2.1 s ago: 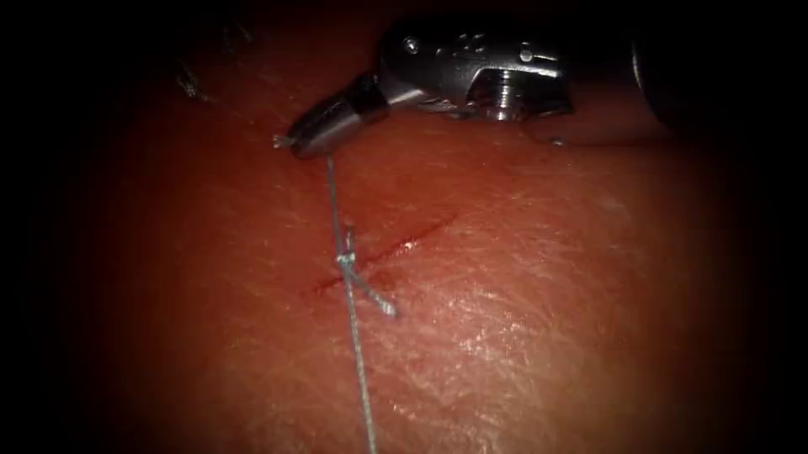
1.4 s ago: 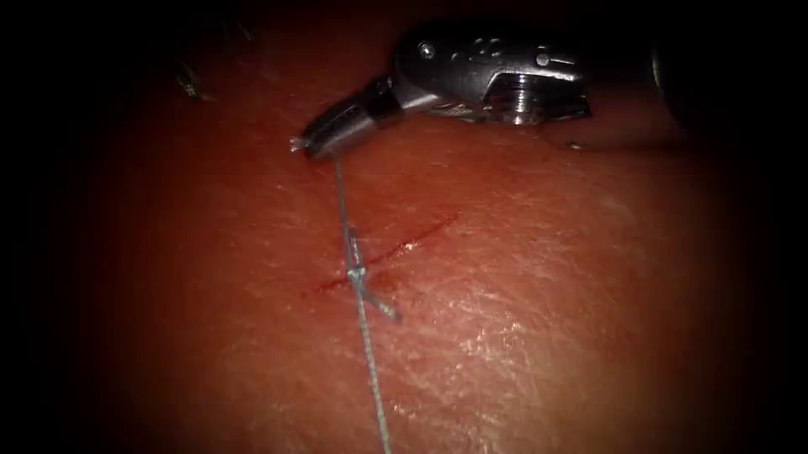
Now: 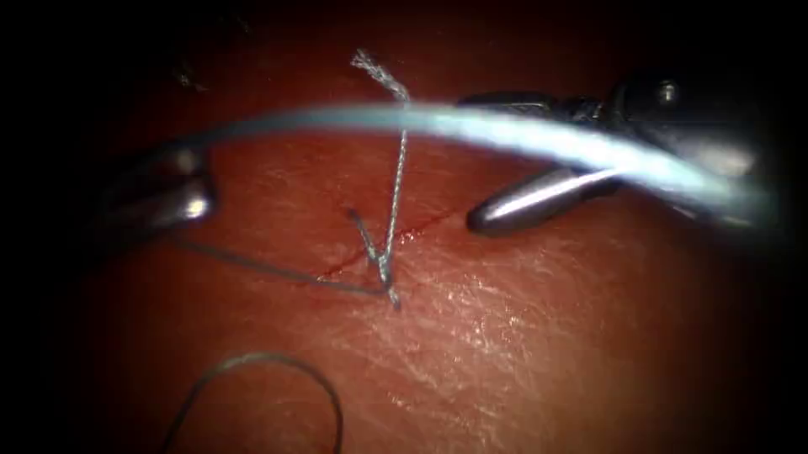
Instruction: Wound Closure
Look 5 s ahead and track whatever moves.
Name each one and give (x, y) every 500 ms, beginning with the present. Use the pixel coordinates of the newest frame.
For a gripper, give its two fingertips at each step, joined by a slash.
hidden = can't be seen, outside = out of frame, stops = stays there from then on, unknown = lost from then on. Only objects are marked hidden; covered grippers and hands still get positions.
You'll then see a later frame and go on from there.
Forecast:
blue-green suture thread: (400, 194) (389, 203) (378, 211) (382, 214) (395, 213) (415, 208) (437, 202) (458, 209) (454, 218) (421, 234) (422, 226)
left gripper: (199, 156)/(208, 204) (292, 126)/(303, 170) (384, 95)/(398, 136) (428, 76)/(441, 111) (440, 63)/(449, 92) (417, 87)/(425, 114) (386, 121)/(394, 146) (375, 154)/(383, 179) (352, 177)/(359, 201) (351, 215)/(359, 239) (352, 178)/(361, 206)
right gripper: (457, 105)/(470, 223) (397, 145)/(383, 255) (337, 186)/(296, 286) (292, 206)/(255, 317) (257, 212)/(245, 346) (293, 200)/(288, 332) (346, 184)/(346, 308) (350, 127)/(350, 252) (359, 130)/(364, 243) (384, 116)/(386, 221) (372, 161)/(379, 265)

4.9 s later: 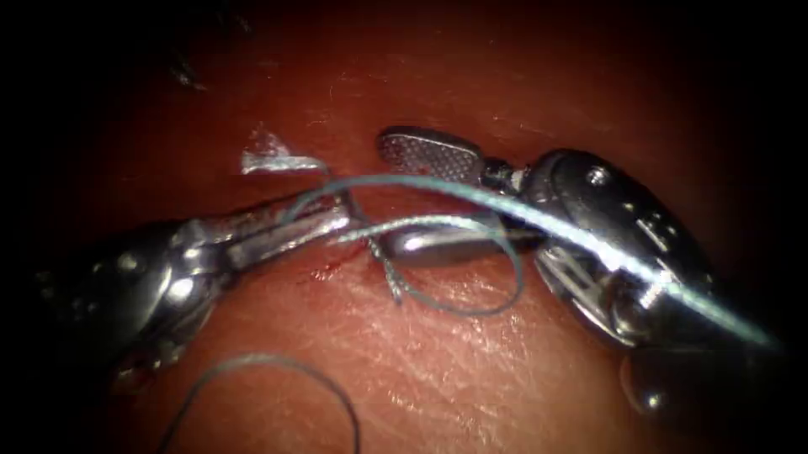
blue-green suture thread: (420, 226) (428, 226) (415, 238) (421, 240) (426, 236) (439, 235) (453, 233) (451, 237) (438, 245) (428, 256) (426, 280)
left gripper: (345, 194)/(353, 221) (383, 115)/(393, 148) (380, 112)/(390, 143) (413, 117)/(422, 145) (426, 123)/(434, 150) (404, 148)/(412, 173) (382, 172)/(390, 197) (376, 199)/(384, 224) (380, 229)/(388, 253) (393, 258)/(400, 282) (439, 286)/(445, 313)
right gripper: (377, 141)/(381, 245) (350, 238)/(369, 348) (337, 241)/(357, 357) (304, 253)/(323, 371) (285, 241)/(306, 365) (318, 200)/(337, 318) (350, 159)/(368, 271) (360, 142)/(377, 248) (356, 141)/(372, 240) (353, 141)/(367, 234) (354, 144)/(367, 229)

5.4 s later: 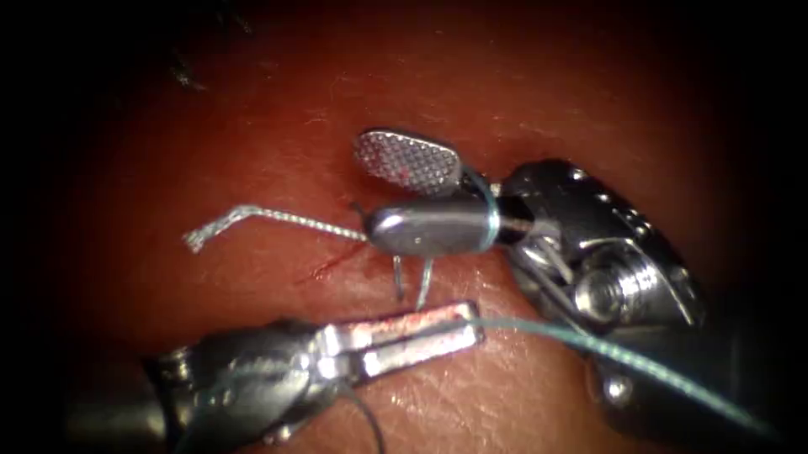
blue-green suture thread: (425, 300) (393, 302) (365, 305) (356, 310) (358, 316) (390, 301) (385, 233) (398, 233) (395, 235) (387, 244) (382, 254)
left gripper: (476, 308)/(481, 337) (432, 332)/(438, 359) (394, 354)/(400, 381) (385, 369)/(390, 396) (367, 361)/(372, 387) (288, 263)/(292, 290) (259, 91)/(264, 119) (255, 15)/(261, 32) (240, 6)/(249, 25) outside outside
right gripper: (356, 146)/(367, 226) (319, 148)/(308, 238) (290, 155)/(261, 251) (283, 180)/(260, 259) (263, 208)/(259, 229) (354, 205)/(350, 224) (377, 201)/(376, 222) (400, 266)/(398, 288) (372, 272)/(370, 294) (348, 308)/(345, 329) (336, 345)/(332, 366)

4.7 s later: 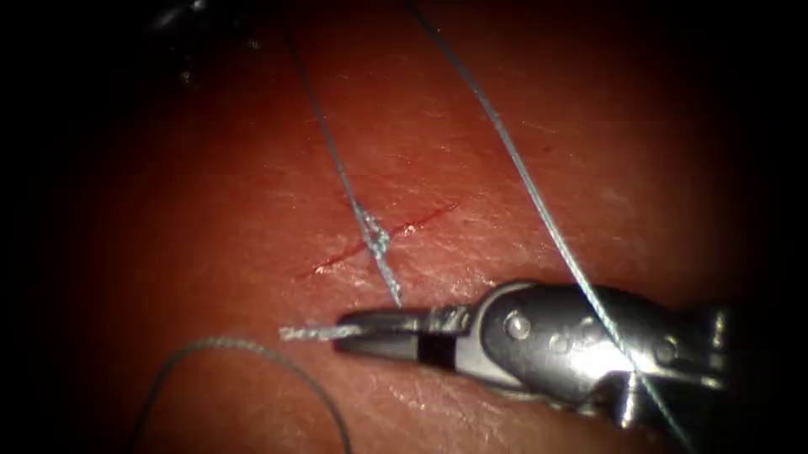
blue-green suture thread: (384, 248) (380, 257) (387, 264) (381, 273) (378, 281) (378, 278) (379, 274) (379, 274) (380, 274) (381, 275) (382, 289)
right gripper: (338, 322)/(335, 343) (335, 361)/(331, 382) (382, 288)/(380, 403) (405, 193)/(390, 302) (324, 172)/(303, 256) (285, 178)/(270, 236) (245, 183)/(238, 216) (235, 174)/(224, 221) (231, 161)/(216, 233) (228, 149)/(207, 245) (236, 176)/(223, 238)

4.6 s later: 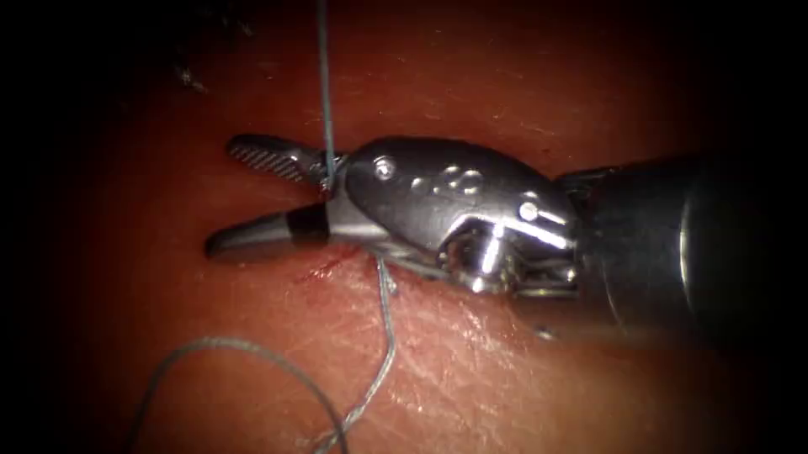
blue-green suture thread: (381, 275) (382, 292) (385, 306) (389, 306) (390, 288) (385, 250) (385, 252) (387, 276) (389, 315) (391, 353) (394, 355)
left gripper: outside outside outside outside outside (345, 28)/(350, 43) (451, 15)/(337, 21) (455, 74)/(338, 113) (392, 181)/(349, 281) (328, 288)/(360, 449) (344, 322)/(372, 442)
right gripper: (227, 146)/(206, 247) (238, 183)/(227, 236) (241, 215)/(236, 239) (328, 184)/(321, 264) (431, 144)/(421, 279) (460, 144)/(452, 275) (446, 133)/(436, 292) (464, 180)/(467, 335) (502, 264)/(530, 394) (540, 349)/(593, 452) (526, 342)/(566, 452)

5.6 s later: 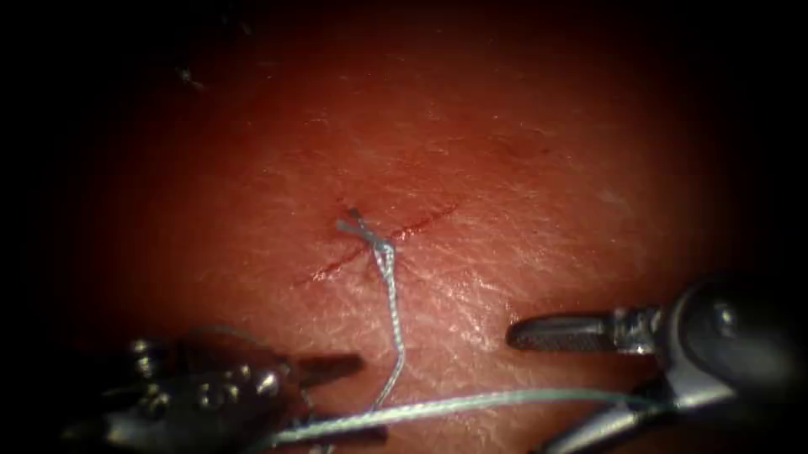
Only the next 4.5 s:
blue-green suture thread: (398, 357) (387, 359) (402, 356) (394, 344) (382, 337) (373, 341) (368, 342) (362, 344) (359, 348) (357, 351)
left gripper: (364, 363)/(386, 434) (358, 427)/(369, 450) (368, 390)/(373, 408) (350, 340)/(353, 362) (330, 311)/(334, 334) (320, 310)/(324, 332) (311, 310)/(313, 332) (306, 312)/(309, 333) (299, 289)/(303, 313) (293, 257)/(295, 285)
right gripper: (509, 334)/(533, 452) (508, 334)/(533, 452) (497, 312)/(518, 437) (414, 257)/(419, 379) (329, 226)/(325, 337) (278, 233)/(278, 329) (255, 240)/(246, 302) (243, 265)/(238, 300) (234, 268)/(232, 293) (229, 257)/(227, 281)

